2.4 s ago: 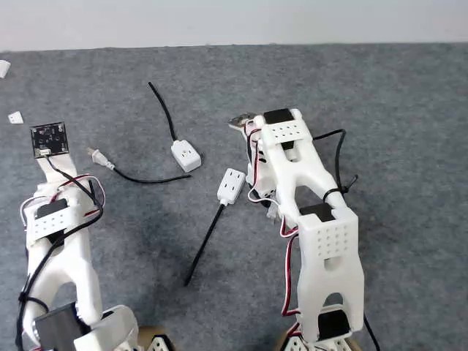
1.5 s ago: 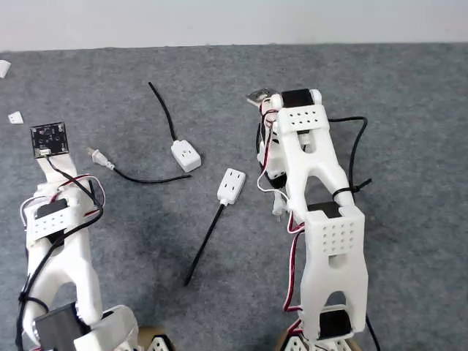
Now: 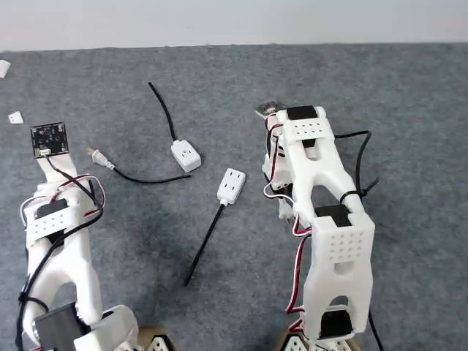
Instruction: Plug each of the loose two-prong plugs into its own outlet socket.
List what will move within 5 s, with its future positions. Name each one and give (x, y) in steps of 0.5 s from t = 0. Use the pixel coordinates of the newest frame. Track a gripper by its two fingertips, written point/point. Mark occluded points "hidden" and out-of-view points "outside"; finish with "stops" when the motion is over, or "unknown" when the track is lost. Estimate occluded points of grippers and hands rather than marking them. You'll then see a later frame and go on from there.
white two-prong plug with black cord: (284, 208) (284, 208) (285, 209) (286, 209) (261, 198) (228, 184) (205, 185) (197, 192) (201, 193) (205, 193) (216, 187)
left gripper: (75, 204)/(89, 200) (75, 204)/(89, 200) (75, 204)/(89, 200) (75, 204)/(89, 200) (88, 202)/(104, 201) (105, 200)/(122, 203) (121, 211)/(135, 218) (130, 224)/(140, 233) (130, 226)/(140, 236) (132, 227)/(142, 237) (132, 226)/(144, 234)
right gripper: (297, 189)/(275, 197) (296, 194)/(276, 202) (294, 198)/(277, 205) (293, 202)/(279, 208) (269, 193)/(256, 199) (238, 180)/(227, 187) (216, 182)/(205, 190) (207, 189)/(196, 198) (209, 189)/(198, 198) (212, 189)/(202, 198) (223, 184)/(211, 191)

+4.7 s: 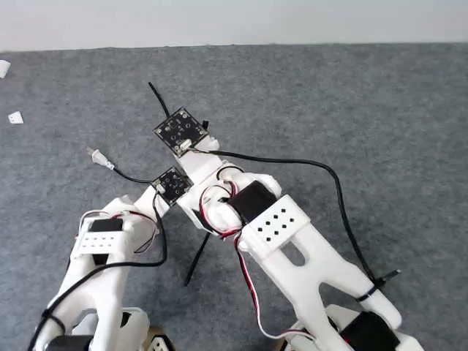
white two-prong plug with black cord: (205, 195) (222, 183) (236, 176) (243, 171) (245, 171) (247, 172) (244, 170) (238, 176) (231, 184) (230, 198) (232, 211)
white outlet socket with black cord: (230, 187) (230, 187) (230, 187) (230, 187) (231, 187) (232, 187) (232, 187) (227, 196) (224, 208) (225, 221) (231, 233)
left gripper: (134, 229)/(143, 238) (132, 224)/(144, 232) (132, 219)/(145, 226) (132, 216)/(146, 222) stops
right gripper: (213, 190)/(203, 199) (230, 180)/(217, 186) (243, 175)/(230, 178) (251, 171)/(238, 172) (253, 171)/(239, 172) (255, 172)/(242, 173) (252, 170)/(239, 170) (246, 175)/(233, 176) (238, 183)/(225, 185) (238, 195)/(225, 200) (238, 206)/(227, 214)

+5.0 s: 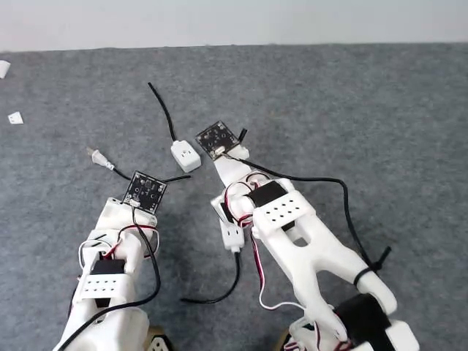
white two-prong plug with black cord: (232, 211) (239, 222) (247, 234) (250, 245) (249, 244) (283, 232) (341, 220) hidden hidden hidden (455, 206)
white outlet socket with black cord: (231, 233) (239, 243) (246, 253) (252, 264) (253, 263) (283, 249) (335, 233) (444, 268) (457, 250) (452, 237) (448, 226)
left gripper: (129, 216)/(143, 222) (128, 217)/(142, 222) (126, 217)/(140, 222) (125, 217)/(140, 221) (122, 210)/(137, 214) (120, 205)/(136, 209) (120, 204)/(137, 208) (119, 195)/(139, 199) (119, 195)/(139, 199) (120, 192)/(143, 196) (128, 183)/(153, 187)
right gripper: (238, 206)/(227, 214) (246, 217)/(235, 225) (253, 229)/(243, 237) (256, 239)/(246, 248) (256, 238)/(244, 246) (290, 229)/(278, 234) (349, 220)/(336, 219) outside outside outside (346, 215)/(324, 211)

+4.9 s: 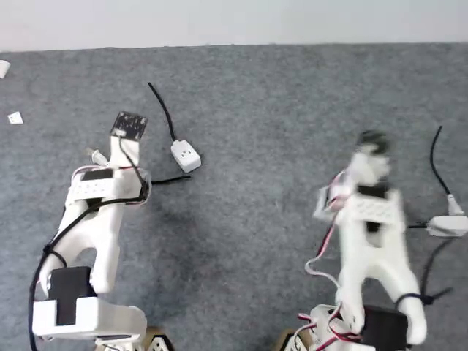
left gripper: (121, 190)/(146, 195) (153, 156)/(184, 157) (157, 161)/(191, 156) (161, 166)/(199, 156) (165, 169)/(206, 155) (177, 171)/(210, 162) (177, 168)/(197, 166) (164, 163)/(177, 164) (157, 166)/(180, 162) (165, 165)/(197, 156) (167, 162)/(196, 156)
right gripper: (350, 215)/(328, 210) (331, 214)/(311, 214) (322, 211)/(302, 214) (312, 209)/(293, 214) (305, 208)/(286, 214) stops

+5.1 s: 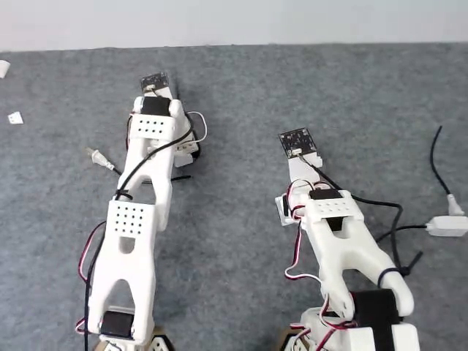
white outlet socket with black cord: (180, 151) (179, 152) (154, 160) (156, 164) (155, 162) (156, 165) (142, 158) (145, 159) (148, 154) (151, 150) (154, 148)
left gripper: (167, 162)/(195, 156) (167, 162)/(194, 156) (143, 167)/(169, 166) (145, 169)/(167, 171) (140, 161)/(158, 163) (144, 165)/(179, 173) (132, 159)/(165, 167) (135, 173)/(165, 181) (138, 169)/(157, 174) (142, 164)/(163, 165) (146, 160)/(181, 155)

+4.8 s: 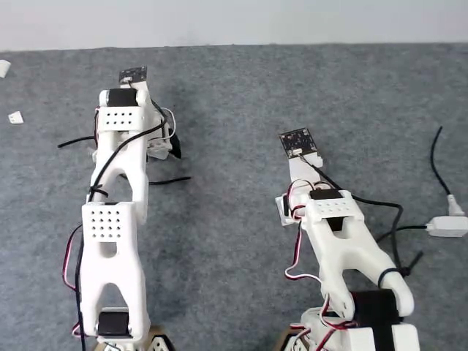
white outlet socket with black cord: (154, 148) (154, 148) (153, 150) (147, 165) (175, 181) (181, 214) (172, 231) (169, 234) (169, 234) (160, 234) (151, 234)
left gripper: (146, 160)/(180, 158) (147, 159)/(182, 151) (144, 159)/(171, 143) (138, 165)/(155, 155) (167, 178)/(185, 173) (172, 210)/(192, 208) (158, 227)/(186, 228) (150, 224)/(184, 227) (153, 219)/(185, 224) (157, 224)/(176, 228) (152, 222)/(167, 225)

